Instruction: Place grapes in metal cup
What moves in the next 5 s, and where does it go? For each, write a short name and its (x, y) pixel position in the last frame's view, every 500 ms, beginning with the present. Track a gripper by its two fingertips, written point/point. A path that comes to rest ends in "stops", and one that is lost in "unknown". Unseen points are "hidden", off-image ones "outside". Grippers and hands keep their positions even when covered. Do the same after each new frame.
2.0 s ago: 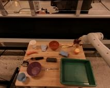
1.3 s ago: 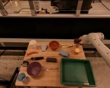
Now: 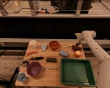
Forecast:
robot's right gripper: (76, 44)/(74, 34) (77, 45)/(75, 36) (78, 45)/(76, 36) (79, 46)/(77, 37) (79, 47)/(77, 38) (79, 47)/(77, 38) (80, 48)/(77, 39) (80, 50)/(78, 41) (81, 50)/(79, 43) (81, 50)/(79, 43) (80, 51)/(78, 45)

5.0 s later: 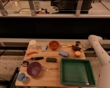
bunch of dark red grapes: (76, 48) (76, 48) (76, 48) (76, 47) (76, 45) (77, 43) (77, 41) (78, 39) (79, 39) (80, 38) (80, 39)
robot's right gripper: (80, 51)/(78, 45) (80, 52)/(78, 47) (79, 49)/(79, 48) (78, 47)/(78, 46) (79, 44)/(79, 43) (79, 41)/(78, 40) (78, 39)/(78, 38) (80, 36)/(80, 36) (82, 35)/(81, 35) (83, 36)/(83, 35) (83, 36)/(83, 36)

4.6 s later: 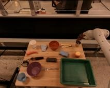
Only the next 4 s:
bunch of dark red grapes: (80, 38) (80, 39) (80, 39) (81, 40) (80, 41) (79, 41) (78, 40) (77, 41) (77, 41)
robot's right gripper: (83, 36)/(83, 35) (82, 36)/(82, 36) (83, 36)/(82, 36) (83, 38)/(83, 37) (81, 39)/(81, 39) (80, 39)/(80, 39) (80, 38)/(79, 38) (79, 39)/(79, 39) (79, 41)/(77, 37)

